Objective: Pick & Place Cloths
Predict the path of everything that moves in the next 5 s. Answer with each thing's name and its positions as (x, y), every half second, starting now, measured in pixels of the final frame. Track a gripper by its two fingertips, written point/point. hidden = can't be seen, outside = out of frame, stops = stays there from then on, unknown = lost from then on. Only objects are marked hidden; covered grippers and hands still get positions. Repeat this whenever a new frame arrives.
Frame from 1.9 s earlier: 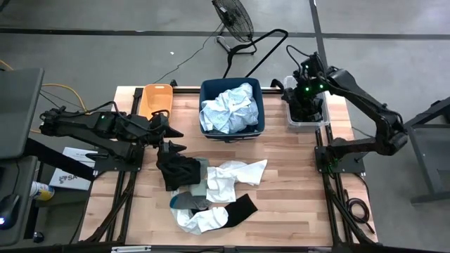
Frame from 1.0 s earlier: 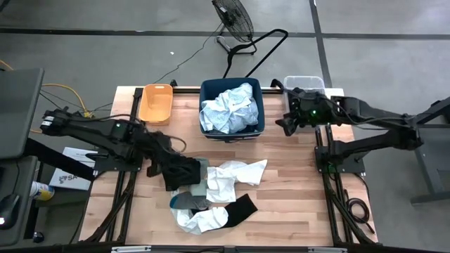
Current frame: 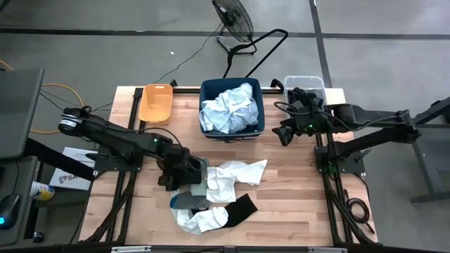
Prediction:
black cloth: (179, 171) (181, 171) (201, 153) (220, 135) (221, 102) (230, 94) (235, 97) (237, 100) (237, 95) (254, 92) (287, 96)
robot's left gripper: (177, 166)/(174, 179) (178, 172)/(178, 173) (186, 161)/(186, 161) (208, 125)/(208, 125) (215, 76)/(215, 76) (229, 74)/(229, 74) (236, 84)/(236, 84) (238, 89)/(238, 89) (234, 82)/(239, 95) (218, 77)/(229, 100) (205, 92)/(215, 112)
robot's right gripper: (272, 129)/(279, 124) (272, 130)/(279, 123) (268, 130)/(275, 122) (259, 124)/(262, 113) (247, 116)/(249, 104) (231, 104)/(237, 92) (221, 105)/(227, 92) (221, 112)/(222, 108) (232, 108)/(232, 108) (257, 95)/(257, 95) (292, 77)/(292, 77)

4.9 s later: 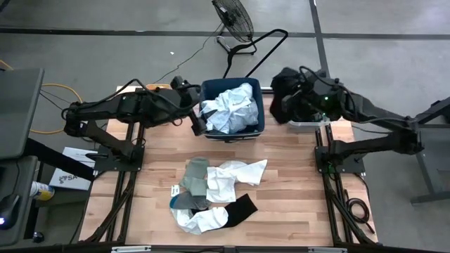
black cloth: (286, 96) (293, 100) (299, 104) (301, 105) (300, 104) (299, 103) (298, 104) (296, 104) (297, 104) (299, 105) (301, 105)
robot's left gripper: (206, 89)/(217, 110) (204, 94)/(215, 114) (205, 95)/(215, 115) (206, 97)/(216, 117) stops
robot's right gripper: (285, 80)/(285, 80) (313, 77)/(313, 77) (308, 91)/(308, 91) (305, 98)/(305, 98) (303, 99)/(303, 99) (298, 92)/(308, 90) (286, 94)/(297, 92) (282, 101)/(289, 91) (279, 108)/(280, 96) (281, 107)/(281, 96) (283, 100)/(283, 99)

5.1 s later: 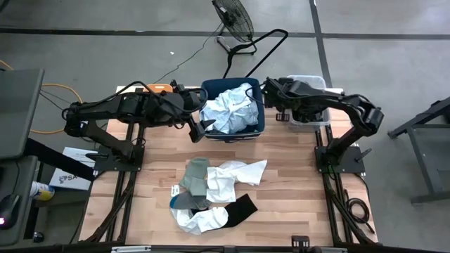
robot's left gripper: (206, 101)/(215, 120) (206, 101)/(215, 120) (206, 102)/(215, 121) (206, 103)/(215, 122) (206, 103)/(215, 122) (206, 103)/(215, 122) (207, 103)/(215, 123) (205, 104)/(213, 124) (198, 106)/(205, 127) (196, 107)/(202, 128) (194, 108)/(201, 128)
robot's right gripper: (282, 100)/(282, 100) (287, 93)/(287, 93) (310, 101)/(310, 101) (307, 106)/(307, 105) (302, 107)/(303, 107) (302, 102)/(306, 99) (299, 98)/(309, 95) (310, 111)/(311, 111) (311, 118)/(311, 118) (309, 111)/(309, 111) (303, 111)/(310, 110)

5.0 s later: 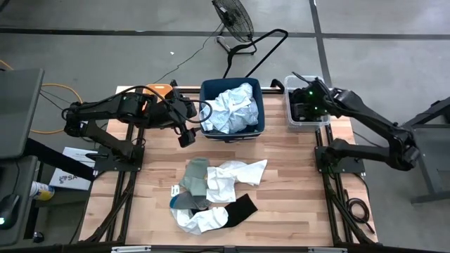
white cloth: (233, 178) (233, 178) (233, 178) (233, 178) (233, 178) (233, 178) (232, 179) (231, 180) (231, 180) (231, 169) (245, 145)
robot's left gripper: (194, 108)/(201, 128) (191, 107)/(198, 127) (184, 106)/(191, 126) (183, 108)/(190, 128) stops
robot's right gripper: (303, 111)/(310, 110) (296, 112)/(306, 113) (272, 125)/(278, 121) (255, 160)/(258, 150) (237, 172)/(237, 161) (234, 180)/(234, 168) (230, 180)/(232, 170) (231, 177)/(232, 173) (233, 180)/(233, 180) (232, 167)/(232, 167) (247, 138)/(247, 138)

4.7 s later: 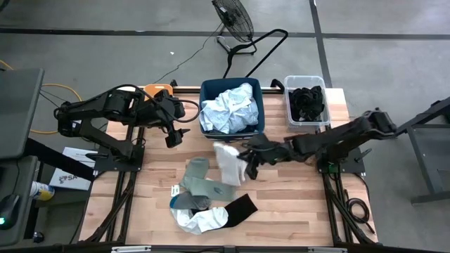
white cloth: (231, 162) (254, 134) (277, 105) (300, 93) (313, 89) (311, 95) (311, 107) (307, 108) (305, 105) stops
robot's right gripper: (236, 157)/(236, 157) (257, 124)/(257, 124) (286, 95)/(286, 95) (312, 82)/(312, 82) (327, 75)/(327, 75) (319, 82)/(319, 82) (316, 94)/(316, 94) (301, 96)/(301, 96) (300, 100)/(300, 100) (297, 100)/(299, 99) (295, 86)/(305, 84)

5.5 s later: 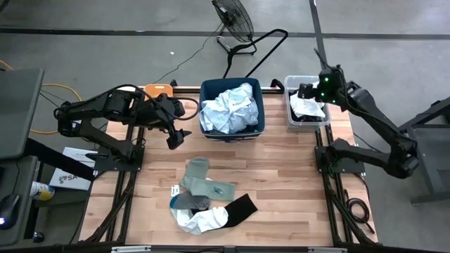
robot's left gripper: (183, 114)/(190, 133) (183, 116)/(189, 136) (183, 116)/(189, 136) (183, 116)/(189, 136) (183, 116)/(189, 136) (183, 116)/(189, 136) (183, 117)/(189, 136) (178, 119)/(182, 138) (173, 122)/(178, 141) (178, 148)/(185, 164) (181, 158)/(192, 169)
robot's right gripper: (302, 89)/(309, 91) (304, 91)/(304, 91) (313, 97)/(313, 97) (312, 99)/(312, 99) (309, 105)/(309, 105) (310, 101)/(310, 101) (304, 97)/(312, 95) (295, 101)/(305, 99) (280, 118)/(289, 115) (275, 134)/(282, 128) (276, 145)/(283, 137)

